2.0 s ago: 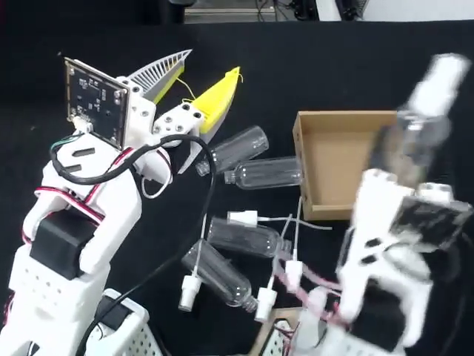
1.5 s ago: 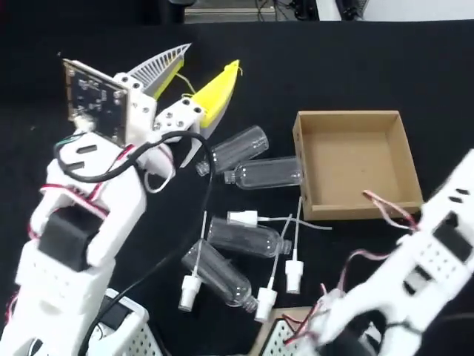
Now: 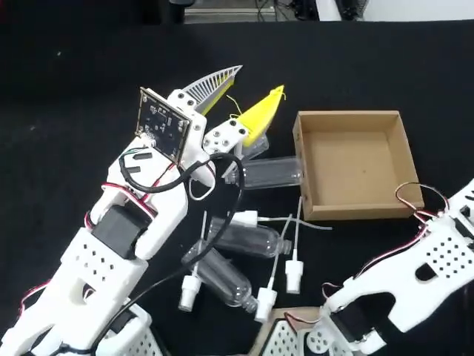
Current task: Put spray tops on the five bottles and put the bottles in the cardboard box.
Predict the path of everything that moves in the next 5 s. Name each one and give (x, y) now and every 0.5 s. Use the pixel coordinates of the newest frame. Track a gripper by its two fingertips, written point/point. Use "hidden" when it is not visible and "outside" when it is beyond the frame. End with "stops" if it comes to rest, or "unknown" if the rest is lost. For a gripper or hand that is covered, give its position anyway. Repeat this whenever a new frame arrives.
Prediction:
clear bottle with spray top: hidden hidden hidden hidden hidden hidden hidden hidden (471, 95) (429, 91) (395, 97)
left gripper: (242, 65)/(284, 85) (242, 65)/(284, 85) (242, 65)/(284, 85) (242, 65)/(284, 85) (242, 65)/(284, 85) (242, 65)/(284, 85) (242, 65)/(284, 85) (242, 65)/(284, 85) (240, 64)/(282, 84) (230, 58)/(273, 76) (224, 54)/(267, 71)
right gripper: outside outside outside outside outside outside outside outside (453, 89)/(473, 106) (410, 87)/(439, 102) (375, 93)/(410, 108)

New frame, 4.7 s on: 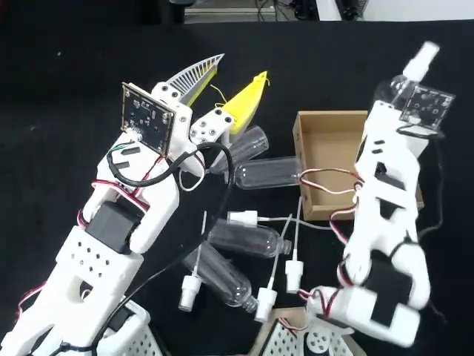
clear bottle with spray top: (401, 89) (391, 102) (387, 109) (386, 110) (385, 112) (387, 113) (387, 113) (387, 113) (387, 113) (389, 112) (394, 111)
right gripper: (381, 85)/(416, 100) (372, 99)/(405, 113) (369, 105)/(401, 119) (368, 106)/(400, 120) (365, 105)/(399, 120) (366, 103)/(412, 118) (368, 103)/(416, 118) (366, 115)/(414, 128) (360, 132)/(406, 145) (361, 139)/(404, 150) (363, 135)/(404, 148)

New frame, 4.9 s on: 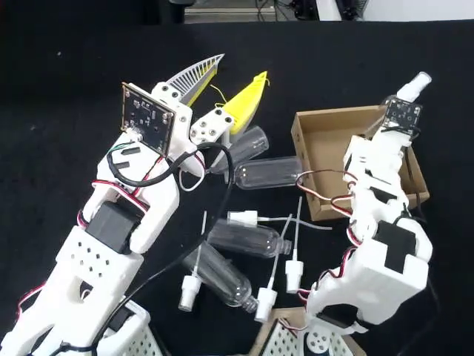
clear bottle with spray top: (395, 111) (393, 111) (393, 111) (393, 111) (393, 111) (393, 111) (393, 112) (393, 113) (393, 114) (397, 118) (398, 120)
right gripper: (363, 135)/(404, 148) (364, 134)/(405, 148) (381, 142)/(419, 153) (399, 150)/(432, 159) (413, 157)/(442, 165) (413, 162)/(441, 171) (413, 165)/(441, 173) (415, 168)/(444, 177) (416, 170)/(445, 178) (421, 174)/(451, 183) (422, 170)/(452, 179)

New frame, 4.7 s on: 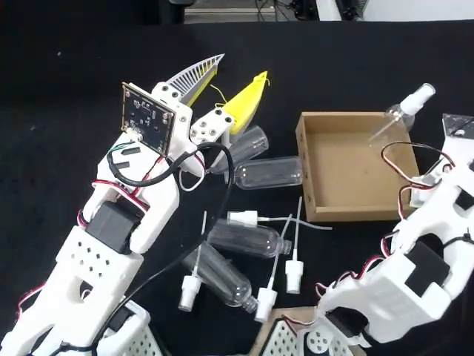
clear plastic bottle: (234, 151) (234, 151) (234, 151) (234, 151) (234, 151) (234, 151) (233, 150) (230, 145) (227, 139) (229, 144) (232, 151)
clear plastic bottle: (265, 174) (265, 174) (265, 174) (265, 174) (265, 174) (265, 174) (267, 174) (266, 174) (262, 173) (333, 185) (424, 200)
left gripper: (224, 54)/(267, 71) (224, 54)/(267, 71) (197, 62)/(239, 76) (128, 82)/(172, 87) (91, 128)/(133, 130) (92, 156)/(132, 158) (97, 158)/(136, 159) (98, 159)/(137, 161) stops
right gripper: (424, 176)/(454, 185) (421, 166)/(451, 174) (403, 150)/(438, 155) (363, 128)/(409, 123) (291, 151)/(325, 129) (255, 182)/(271, 150) (260, 189)/(268, 156) (260, 189)/(269, 159) (256, 189)/(271, 161) (325, 199)/(348, 177) (411, 211)/(444, 198)

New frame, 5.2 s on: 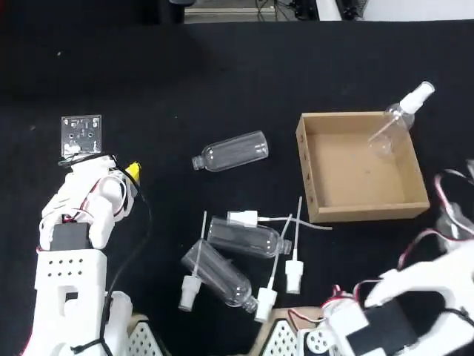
clear plastic bottle: (464, 234) hidden hidden hidden (460, 257) (462, 250) (463, 242) (464, 241) (464, 241) (464, 241) (465, 211)
clear plastic bottle: (220, 275) (220, 275) (220, 275) (220, 275) (220, 276) (222, 277) (223, 278) (223, 278) (226, 283) stops
left gripper: (98, 161)/(137, 163) (105, 163)/(144, 167) (116, 168)/(154, 174) (133, 178)/(170, 187) (149, 199)/(183, 211) (162, 237)/(191, 252) (175, 274)/(200, 292) (181, 287)/(203, 300) (170, 275)/(183, 285) (113, 247)/(124, 256) (85, 249)/(96, 260)
right gripper: (449, 243)/(473, 231) outside outside outside (443, 269)/(473, 269) (445, 262)/(473, 264) (446, 256)/(473, 259) (447, 254)/(473, 258) (447, 254)/(473, 258) (447, 254)/(473, 258) (445, 211)/(473, 221)

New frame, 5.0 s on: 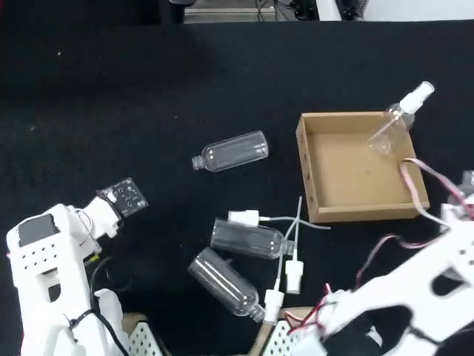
clear plastic bottle: (465, 211) (313, 154) (208, 194) stops
white spray top: hidden (90, 226) (80, 230) (79, 230) (80, 229) (80, 229) (79, 232) (82, 236) (87, 239) (87, 239) (81, 251)
left gripper: (85, 249)/(96, 260) (77, 231)/(88, 242) (68, 232)/(78, 243) (66, 233)/(93, 259) (64, 231)/(88, 247) (57, 232)/(81, 249) (49, 239)/(67, 256) (41, 242)/(52, 239) (33, 241)/(41, 214) (52, 245)/(69, 212) (59, 246)/(72, 228)
right gripper: (445, 211)/(473, 221) (292, 154)/(335, 145) (199, 209)/(229, 187) stops

